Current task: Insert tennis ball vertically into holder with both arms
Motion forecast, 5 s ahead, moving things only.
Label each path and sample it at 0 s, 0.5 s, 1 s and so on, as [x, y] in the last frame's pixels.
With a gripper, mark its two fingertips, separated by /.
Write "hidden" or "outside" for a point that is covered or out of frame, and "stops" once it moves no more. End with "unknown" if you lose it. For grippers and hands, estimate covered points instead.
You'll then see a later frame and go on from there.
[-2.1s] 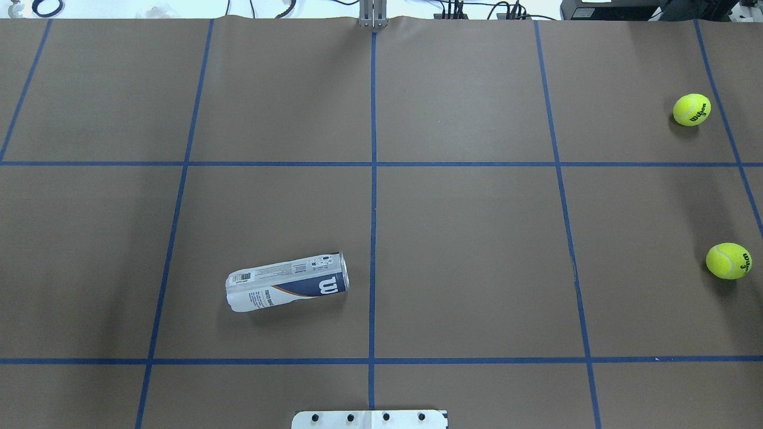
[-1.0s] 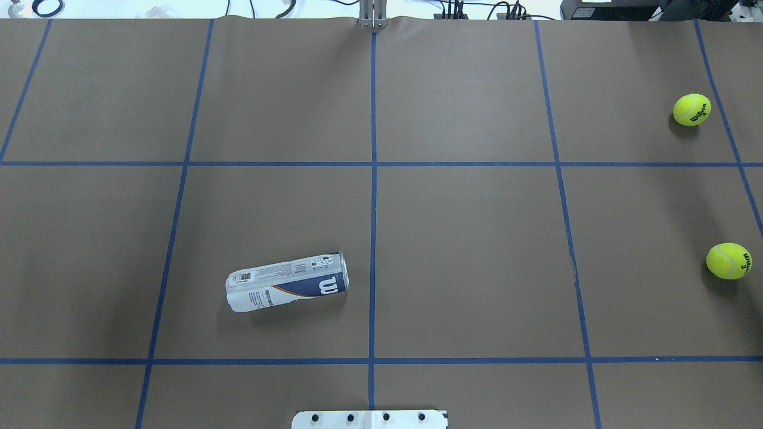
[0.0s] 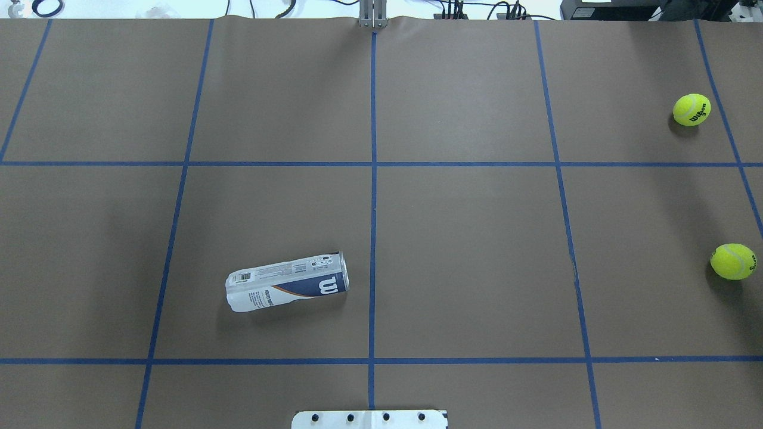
Wilson tennis ball can: [287, 282] [287, 282] [287, 282] [287, 282] [287, 282] [287, 282] [287, 282] [287, 282] [288, 282] [298, 263] [315, 230]
robot's left gripper: outside [45, 39]/[72, 75] [173, 73]/[191, 112] [264, 155]/[278, 196] [327, 223]/[338, 270] [333, 243]/[338, 291] [335, 246]/[340, 292] [335, 247]/[340, 291] [335, 251]/[339, 291] [341, 251]/[345, 287] [360, 205]/[365, 243]

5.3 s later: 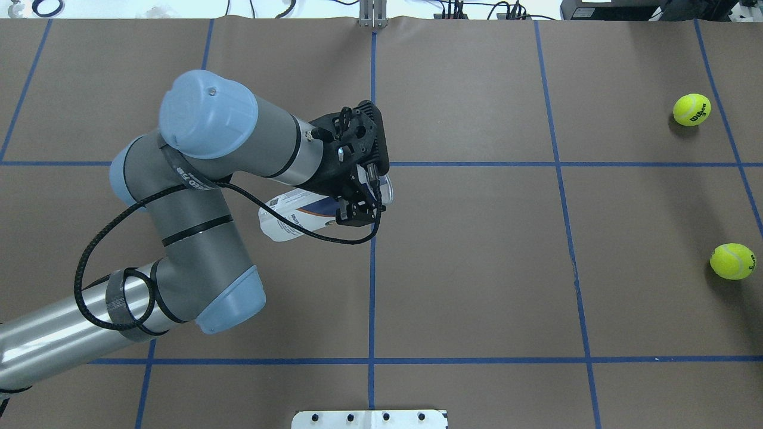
Wilson tennis ball can: [327, 207] [364, 177] [369, 161] [369, 148] [368, 145] [366, 157] [364, 160] [358, 164] [353, 165] [352, 164] [360, 168]
robot's left gripper: [375, 168]/[381, 208] [402, 136]/[412, 179] [401, 101]/[415, 143] [378, 89]/[396, 126] [369, 102]/[388, 135] [369, 117]/[388, 149] [366, 117]/[389, 158] [357, 120]/[379, 161] [349, 126]/[371, 166] [350, 131]/[368, 164] [358, 135]/[376, 168]

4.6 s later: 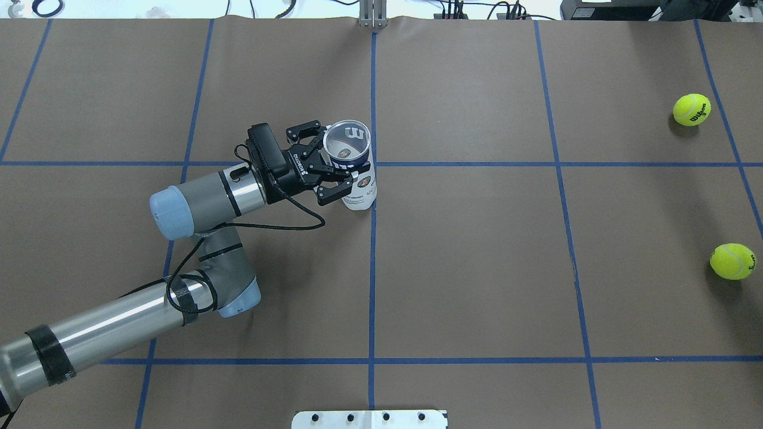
Wilson tennis ball can: [352, 164] [363, 169] stops
yellow tennis ball: [732, 261] [732, 261] [732, 261] [732, 261] [732, 261] [732, 261] [732, 261] [732, 260] [693, 234] [636, 196] [572, 161]
robot's left gripper: [351, 132]/[369, 165] [363, 136]/[381, 169] [367, 136]/[386, 170] [366, 137]/[385, 172] stops
robot's right gripper: outside outside [745, 191]/outside [735, 228]/outside [721, 240]/outside [724, 255]/outside [717, 262]/[762, 257] [718, 265]/[751, 260] [698, 252]/[729, 247] [644, 212]/[672, 210] [560, 157]/[591, 162]

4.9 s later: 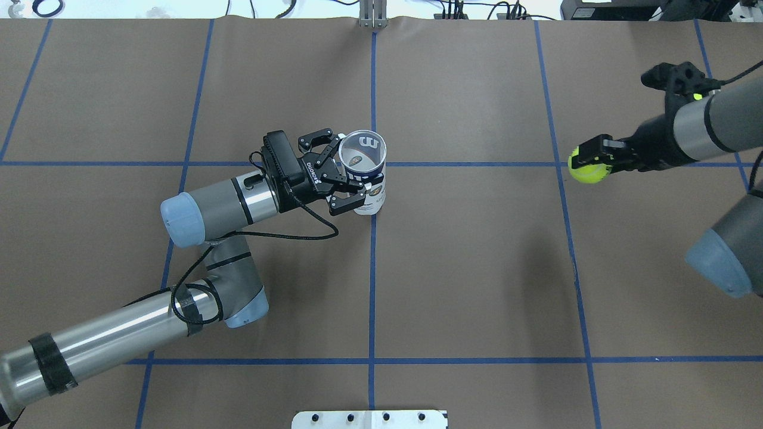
yellow tennis ball: [589, 164] [488, 146] [391, 128] [378, 138] [370, 144] hidden hidden hidden hidden hidden hidden
robot's right gripper: [577, 164]/[606, 169] [457, 136]/[495, 147] [372, 121]/[413, 134] [356, 128]/[396, 140] [351, 139]/[392, 150] [341, 138]/[398, 153] [346, 136]/[404, 149] [421, 100]/[476, 105] [540, 79]/[590, 73] [620, 80]/[663, 69] [667, 102]/[705, 90]

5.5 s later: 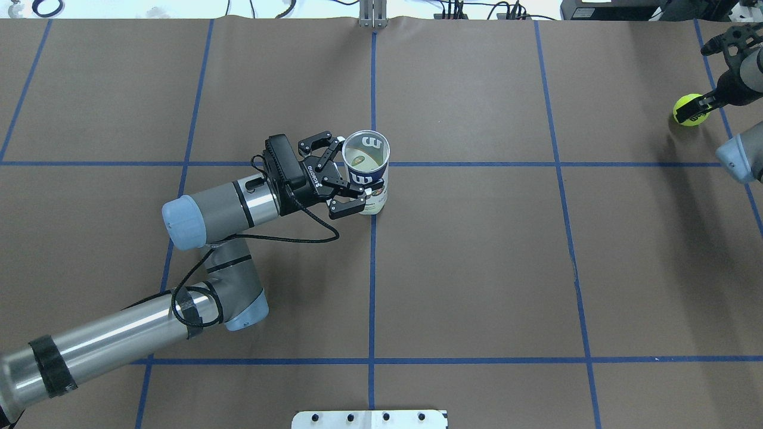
yellow tennis ball: [691, 110] [694, 103] [619, 102] [533, 101] [448, 100] [394, 110] [354, 126] [366, 169] stops
robot's left gripper: [361, 143]/[382, 181] [361, 142]/[382, 181] [362, 142]/[383, 181] [362, 142]/[384, 182] [363, 143]/[384, 182] [363, 143]/[384, 182] [364, 143]/[385, 182] [364, 142]/[385, 181] [363, 141]/[384, 180] [362, 138]/[384, 179] [364, 119]/[387, 162]
robot's right gripper: [682, 117]/[719, 102] [686, 114]/[714, 103] [646, 86]/[673, 79] [562, 76]/[592, 78] [439, 90]/[475, 102] [344, 114]/[383, 128] [333, 120]/[373, 134] [326, 116]/[382, 135] [348, 113]/[405, 127] [472, 71]/[527, 74] [618, 50]/[672, 38]

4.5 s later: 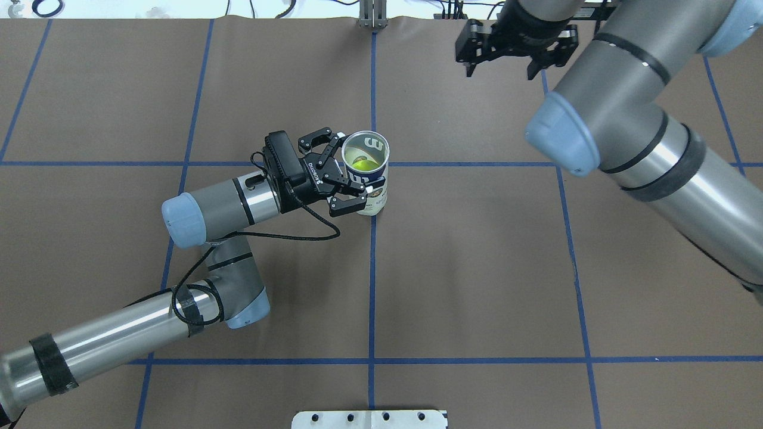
robot's left gripper: [362, 138]/[384, 179] [364, 119]/[387, 162] [342, 82]/[367, 125] [242, 41]/[270, 80] [119, 17]/[149, 53] [9, 12]/[39, 38] outside outside outside outside outside
robot's right gripper: [470, 72]/[526, 74] [617, 50]/[671, 38] [724, 61]/outside outside outside outside outside outside stops

